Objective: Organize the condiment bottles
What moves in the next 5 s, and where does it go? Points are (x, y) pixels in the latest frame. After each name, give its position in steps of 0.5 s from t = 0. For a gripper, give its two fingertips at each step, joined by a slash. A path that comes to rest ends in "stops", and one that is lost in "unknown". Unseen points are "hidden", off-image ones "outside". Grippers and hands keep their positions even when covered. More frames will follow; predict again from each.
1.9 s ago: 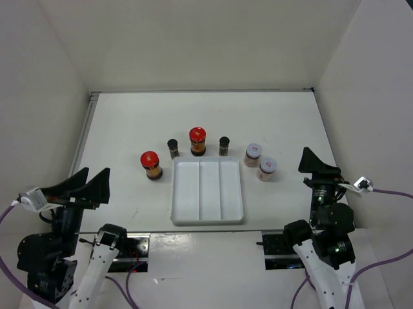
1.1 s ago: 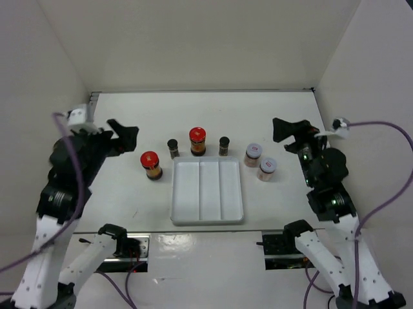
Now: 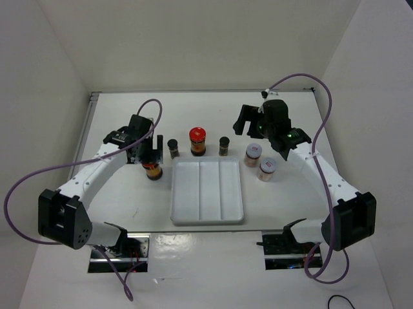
red-lidded sauce jar: (151, 165) (151, 165) (151, 165) (150, 166) (155, 162) (171, 159) (183, 162) (188, 174) (185, 181) (185, 184) (186, 185)
robot's left gripper: (138, 162)/(160, 162) (139, 163)/(161, 163) (142, 163)/(159, 164) (142, 164)/(159, 164) (143, 159)/(161, 160) (161, 152)/(178, 155) (175, 157)/(191, 163) (180, 169)/(196, 175) (176, 177)/(192, 183) (178, 181)/(194, 187) (178, 176)/(197, 183)
robot's right gripper: (234, 126)/(255, 129) (233, 124)/(253, 127) (231, 125)/(252, 128) (230, 127)/(251, 129) (225, 131)/(245, 133) (224, 130)/(244, 132) (236, 121)/(257, 125) (242, 122)/(262, 127) stops

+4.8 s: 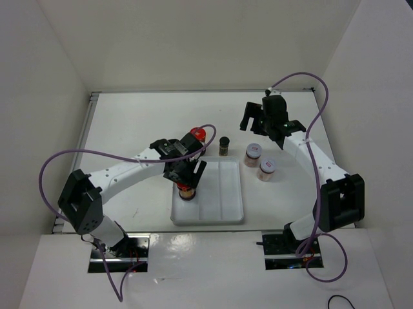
robot's left gripper: (177, 181)/(195, 188) (182, 146)/(204, 153) (183, 128)/(204, 133) (188, 128)/(208, 133) (176, 125)/(197, 128) (184, 128)/(204, 133) (187, 134)/(206, 140) (189, 138)/(208, 143) (191, 140)/(205, 144) (190, 139)/(205, 144) (187, 136)/(202, 141)
robot's right gripper: (242, 124)/(262, 129) (244, 124)/(265, 129) (250, 120)/(271, 126) (253, 120)/(273, 125) (252, 120)/(272, 126) (251, 121)/(272, 127) (251, 123)/(271, 128) stops

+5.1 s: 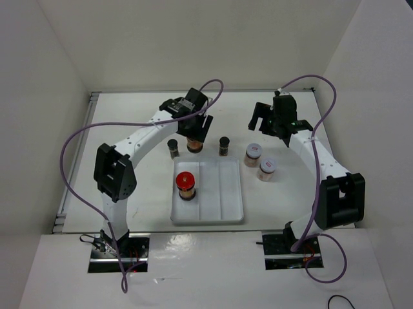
red-lidded sauce jar: (194, 138) (186, 148) (185, 158) (185, 162) stops
robot's left gripper: (187, 135)/(202, 141) (180, 141)/(196, 147) (178, 155)/(194, 161) (177, 161)/(193, 167) (179, 162)/(194, 167) (178, 163)/(196, 169) (179, 147)/(199, 154) (160, 123)/(181, 125) (164, 136)/(183, 138) (165, 144)/(180, 145) (168, 145)/(178, 146)

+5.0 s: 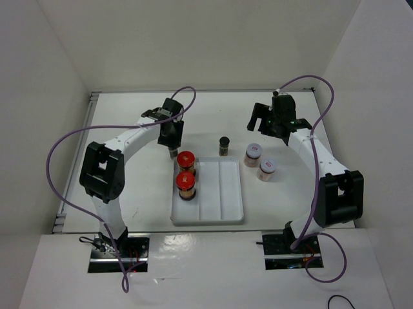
small black-capped spice bottle: (172, 149) (177, 128) (197, 136) (205, 165) (208, 175) stops
robot's left gripper: (168, 145)/(178, 146) (173, 123)/(183, 125) (193, 128)/(203, 133) (204, 159)/(213, 165) (206, 170)/(215, 176) (204, 171)/(213, 177) (204, 171)/(215, 179) (204, 156)/(223, 167) (213, 133)/(233, 141) (217, 139)/(236, 146) (216, 141)/(233, 148)
robot's right gripper: (249, 126)/(269, 132) (249, 125)/(269, 131) (253, 122)/(274, 127) (261, 125)/(282, 131) (261, 127)/(282, 134) (261, 127)/(282, 133) (261, 128)/(281, 135) (263, 128)/(284, 135) (268, 128)/(289, 135) (273, 127)/(293, 136) (274, 127)/(294, 135)

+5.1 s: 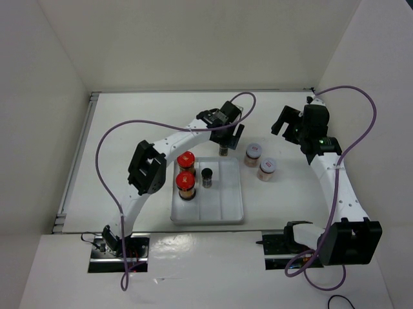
small black-capped spice bottle: (224, 146) (225, 146) (221, 141) (209, 148) (207, 155) (209, 157) stops
robot's left gripper: (217, 141)/(233, 148) (221, 142)/(230, 145) (217, 136)/(226, 140) (205, 141)/(215, 144) (203, 149)/(213, 153) (205, 151)/(214, 155) (205, 154)/(215, 158) (198, 152)/(217, 160) (180, 117)/(202, 120) (152, 128)/(174, 128) (150, 131)/(172, 131)
robot's right gripper: (273, 127)/(294, 135) (273, 127)/(294, 135) (274, 127)/(294, 135) (272, 130)/(292, 139) (270, 132)/(290, 141) (266, 136)/(286, 144) (265, 137)/(285, 144) (256, 139)/(276, 144) (246, 141)/(266, 143) (240, 146)/(261, 147) (243, 152)/(261, 153)

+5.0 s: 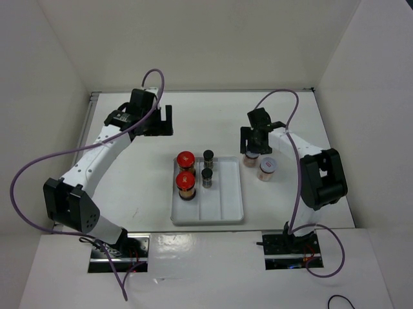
white-lidded condiment jar: (252, 155) (249, 154) (243, 152) (236, 152) (233, 160) (230, 166) stops
robot's left gripper: (150, 131)/(172, 131) (150, 133)/(172, 132) (146, 136)/(168, 136) (142, 139)/(164, 138) (141, 139)/(162, 138) stops
robot's right gripper: (244, 153)/(261, 153) (246, 154)/(262, 154) (242, 142)/(258, 142) (228, 151)/(244, 150) (225, 159)/(240, 158) (221, 164)/(237, 162) (223, 164)/(238, 162) (221, 164)/(240, 162) (220, 153)/(242, 152) (257, 144)/(280, 150) (255, 157)/(277, 163)

